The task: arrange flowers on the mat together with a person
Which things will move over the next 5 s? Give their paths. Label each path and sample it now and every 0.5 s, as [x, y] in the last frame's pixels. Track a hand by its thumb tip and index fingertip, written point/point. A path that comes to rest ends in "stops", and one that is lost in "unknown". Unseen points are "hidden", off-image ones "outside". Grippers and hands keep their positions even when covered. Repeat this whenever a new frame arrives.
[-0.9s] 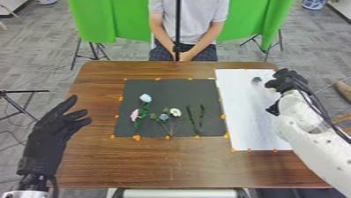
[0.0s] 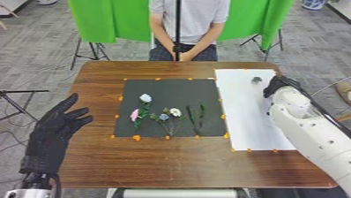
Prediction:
dark blue-green flower: [257, 80] hidden hidden [257, 80] [257, 80] [257, 80] [257, 80] hidden hidden hidden [212, 117]
right black-gloved robot hand: [265, 95]/[265, 91] [264, 87]/[263, 83] [244, 83]/[244, 78] [198, 93]/[197, 89] [193, 106]/[192, 100] [190, 108]/[192, 99] [190, 101]/[193, 91] [209, 97]/[211, 81] [231, 101]/[232, 79] [228, 110]/[230, 88] [229, 111]/[231, 89]
human hand on the left: [179, 54]/[178, 60] [179, 54]/[178, 60] [179, 54]/[178, 60] [179, 54]/[178, 60] [179, 54]/[178, 60] [179, 54]/[178, 60] [179, 54]/[178, 60] [182, 52]/[181, 58] [190, 47]/[188, 54] [233, 65]/[234, 69] [229, 100]/[232, 105]

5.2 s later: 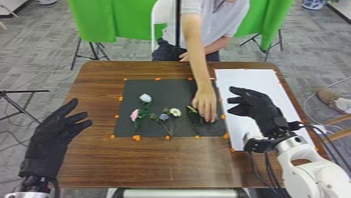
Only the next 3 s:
human hand on the left: [211, 113]/[213, 120] [211, 52]/[210, 58] [177, 52]/[176, 60] stops

